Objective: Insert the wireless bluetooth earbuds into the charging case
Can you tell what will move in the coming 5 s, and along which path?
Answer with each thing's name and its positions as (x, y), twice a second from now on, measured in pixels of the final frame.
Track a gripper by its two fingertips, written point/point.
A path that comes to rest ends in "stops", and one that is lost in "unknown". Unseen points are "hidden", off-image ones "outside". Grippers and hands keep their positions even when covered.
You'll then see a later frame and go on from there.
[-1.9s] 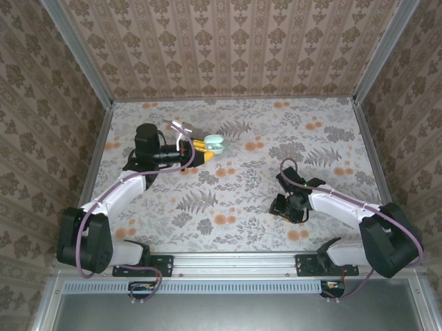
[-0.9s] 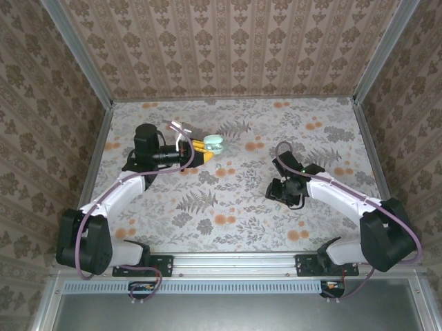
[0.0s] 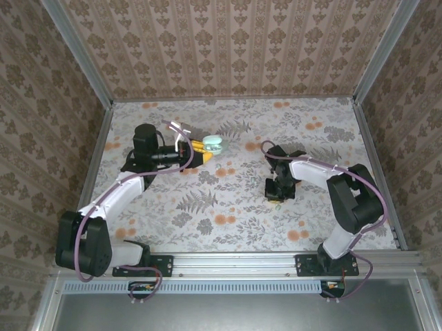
mint green earbud: hidden hidden hidden hidden hidden hidden hidden hidden (235, 157) (229, 153) (224, 154)
robot's right gripper: (272, 201)/(273, 201) (281, 204)/(282, 204) (286, 199)/(290, 200) (291, 208)/(296, 211) (290, 209)/(294, 212) (287, 207)/(290, 210) (288, 202)/(289, 202) (274, 162)/(275, 162) (239, 152)/(239, 152) (230, 147)/(230, 147) (227, 149)/(227, 149)

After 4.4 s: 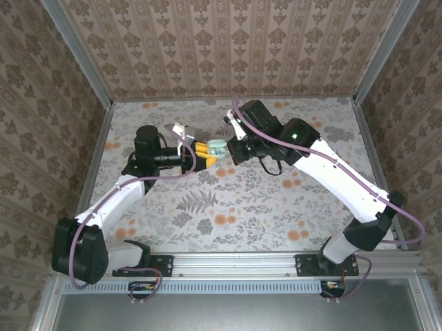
mint green charging case: (218, 148) (218, 149) (219, 149) (219, 150) (219, 150) (219, 150) (219, 151) (222, 153) (224, 155) (223, 153) (222, 151)
robot's right gripper: (232, 148)/(232, 148) (227, 150)/(227, 150) (225, 150)/(225, 150) (224, 152)/(227, 150) (223, 153)/(228, 149) (221, 151)/(227, 147) (233, 137)/(240, 135) (232, 136)/(243, 136) (226, 141)/(237, 143) (223, 147)/(233, 152) (222, 145)/(227, 149)

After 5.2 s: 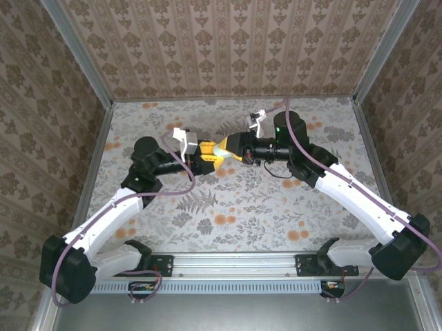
mint green charging case: (222, 150) (227, 148) (255, 136) (258, 141) (260, 146) (262, 147) (262, 147) (262, 147) (252, 148) (235, 151) (238, 159)
robot's left gripper: (222, 151)/(223, 158) (221, 149)/(228, 172) (206, 142)/(221, 161) (196, 146)/(213, 157) (197, 143)/(213, 150) (210, 139)/(224, 147) (216, 144)/(228, 152) (215, 146)/(227, 153) (219, 151)/(224, 155) (230, 154)/(234, 159) (237, 159)/(240, 166)
robot's right gripper: (220, 147)/(224, 151) (225, 143)/(228, 146) (257, 133)/(261, 137) (254, 136)/(258, 140) (257, 143)/(263, 148) (266, 142)/(276, 148) (269, 147)/(280, 153) (267, 144)/(277, 150) (265, 140)/(275, 147) (249, 148)/(258, 155) (239, 154)/(249, 160)

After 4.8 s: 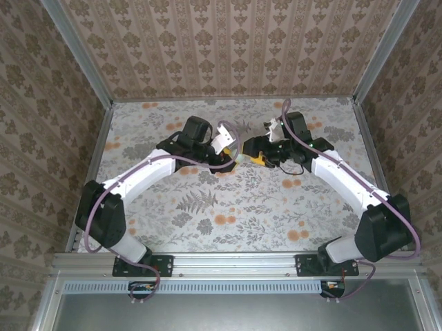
mint green charging case: (236, 157) (240, 162) (236, 160) (233, 154) (229, 148) (227, 143) (227, 143) (226, 144) (225, 146) (225, 151) (224, 154)
robot's left gripper: (233, 158)/(237, 164) (237, 161)/(240, 167) (233, 157)/(240, 172) (219, 147)/(227, 164) (229, 141)/(232, 156) (225, 141)/(228, 153) (223, 141)/(226, 154) (223, 142)/(226, 153) (224, 143)/(225, 150) (221, 145)/(222, 151) (221, 154)/(222, 160)
robot's right gripper: (241, 152)/(251, 158) (239, 157)/(246, 161) (240, 157)/(243, 159) (237, 143)/(238, 147) (232, 142)/(232, 146) (232, 141)/(232, 145) (232, 141)/(232, 145) (231, 142)/(231, 146) (231, 141)/(231, 145) (241, 137)/(247, 142) (238, 157)/(248, 149)

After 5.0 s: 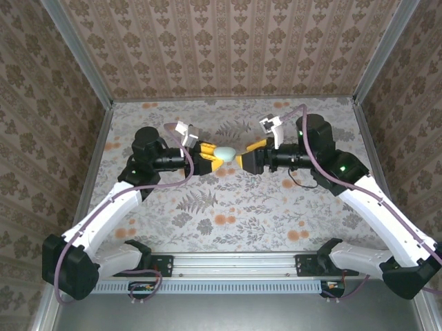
robot's right gripper: (237, 158)/(247, 150) (228, 161)/(238, 152) (225, 161)/(235, 153) (228, 151)/(239, 145) (232, 142)/(245, 138) (235, 142)/(247, 138) (231, 160)/(241, 152) (226, 155)/(238, 148) (224, 150)/(236, 146) (222, 153)/(234, 150) (223, 157)/(234, 155)

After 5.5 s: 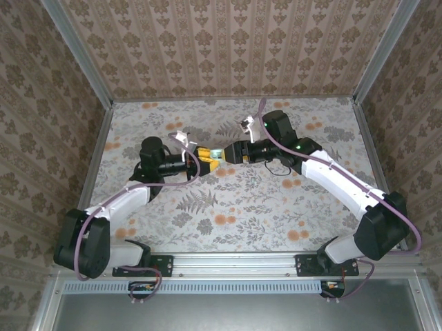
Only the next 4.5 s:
mint green charging case: (218, 155) (218, 157) (217, 160) (216, 159) (212, 143) (212, 144) (213, 150) (214, 157) (216, 161) (216, 160)
robot's left gripper: (216, 156)/(218, 162) (216, 157)/(218, 162) (217, 159)/(218, 165) (213, 161)/(214, 166) (210, 144)/(211, 147) (207, 151)/(209, 151) (209, 152)/(210, 154) (212, 161)/(213, 164) stops
robot's right gripper: (223, 155)/(234, 154) (223, 150)/(234, 150) (221, 150)/(232, 151) (222, 147)/(233, 150) (225, 152)/(236, 155) (223, 153)/(235, 156) (213, 149)/(224, 151) (211, 144)/(223, 147) (215, 153)/(226, 156) (218, 160)/(229, 158)

